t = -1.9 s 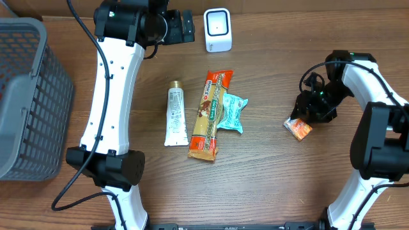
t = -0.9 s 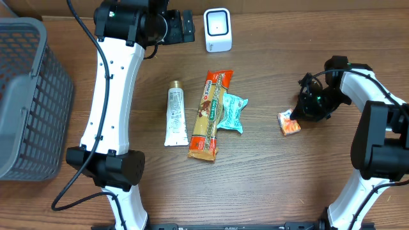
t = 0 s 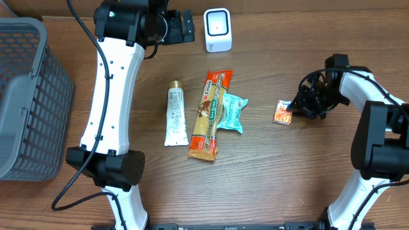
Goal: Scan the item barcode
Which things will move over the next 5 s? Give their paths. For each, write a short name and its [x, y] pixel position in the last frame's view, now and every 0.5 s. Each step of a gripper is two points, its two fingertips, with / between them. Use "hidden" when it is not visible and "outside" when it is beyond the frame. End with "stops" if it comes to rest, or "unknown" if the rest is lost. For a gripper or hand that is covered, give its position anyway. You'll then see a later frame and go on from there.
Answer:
small orange packet: [283, 112] [283, 116] [281, 117] [279, 116] [271, 109] [271, 80] [270, 51] [253, 49] [245, 20] hidden hidden
robot's right gripper: [288, 111]/[293, 114] [290, 106]/[296, 109] [287, 118]/[294, 121] [286, 120]/[287, 121] [274, 106]/[274, 106] [271, 78]/[271, 78] [276, 56]/[276, 56] [261, 53]/[261, 53] [251, 30]/[251, 30] [243, 11]/[243, 11] [230, 26]/[230, 26]

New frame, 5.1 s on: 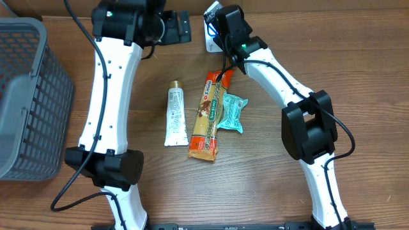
small orange packet: hidden hidden [289, 57] [305, 87] [327, 125] stops
teal wipes pouch: [232, 113] [232, 113] [232, 113] [232, 113] [232, 113] [232, 113] [232, 113] [232, 113] [236, 105] [239, 98] [239, 94]
robot's left gripper: [150, 36]/[185, 30] [115, 45]/[149, 34] stops
robot's right gripper: [231, 26]/[231, 26] [232, 28]/[232, 28] [275, 37]/[275, 37] [326, 95]/[326, 95] [325, 118]/[334, 124] [274, 84]/[289, 94] [238, 119]/[249, 125] [220, 132]/[230, 137] [251, 104]/[261, 111] [256, 92]/[268, 105] [244, 97]/[252, 107]

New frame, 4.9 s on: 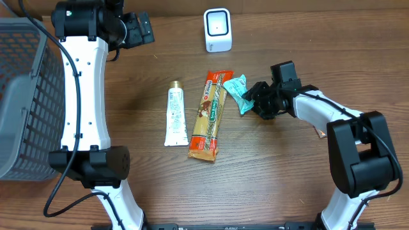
teal wipes pouch: [240, 94] [238, 96] [256, 73] [248, 47] [242, 22] [235, 6] [230, 6] [234, 6] [260, 25] [310, 73] [330, 107]
robot's right gripper: [244, 97]/[253, 108] [249, 102]/[249, 103] [269, 79]/[269, 79] [271, 77]/[272, 77] [248, 10]/[248, 10] [237, 4]/[237, 3] [233, 9]/[233, 9] [233, 9]/[233, 9] [266, 16]/[266, 16] [330, 78]/[330, 78] [342, 105]/[350, 108]

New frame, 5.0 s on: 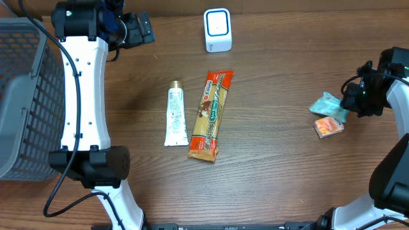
teal wipes pouch: [330, 107] [327, 98] [327, 98] [327, 98] [327, 98] [327, 98] [327, 98] [327, 98] [327, 98] hidden hidden
spaghetti pack with red ends: [210, 115] [210, 115] [210, 115] [211, 115] [212, 116] [213, 114] [214, 111] [218, 113] [221, 114] stops
robot's right gripper: [342, 105]/[350, 108] [309, 72]/[337, 79] [199, 80]/[221, 77] [197, 107]/[216, 105] [193, 111]/[208, 106] [203, 115]/[216, 112] [209, 110]/[210, 109] [205, 112]/[205, 112] [230, 105]/[236, 108] [235, 99]/[244, 103] [214, 114]/[229, 108]

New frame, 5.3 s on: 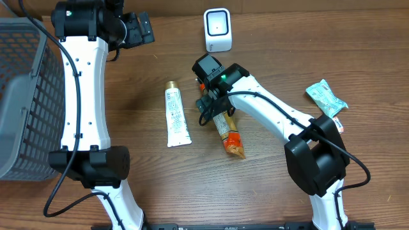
spaghetti pack with red ends: [221, 113] [219, 113] [214, 114] [216, 116] [221, 120] [227, 121] [232, 110] [237, 98] stops
robot's right gripper: [209, 112]/[233, 98] [215, 124]/[234, 110] [225, 117]/[226, 117] [215, 116]/[216, 117] [234, 117]/[244, 119] [211, 110]/[223, 108] [212, 161]/[226, 158] [262, 112]/[278, 113] [254, 96]/[266, 103] [227, 102]/[236, 108] [217, 108]/[230, 115]

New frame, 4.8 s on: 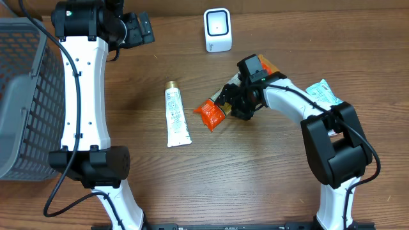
spaghetti pack with red ends: [237, 93] [236, 99] [235, 105] [236, 105] [236, 105] [236, 105] [235, 104] [243, 109] [240, 106] [206, 117] [203, 117]
robot's right gripper: [216, 104]/[232, 114] [224, 120]/[234, 124] [240, 131]/[260, 126] [254, 85]/[274, 93] [240, 111]/[260, 125] [226, 122]/[241, 135] [229, 129]/[231, 130] [255, 119]/[257, 119] [250, 129]/[250, 129] [217, 141]/[242, 125] [196, 144]/[217, 125]

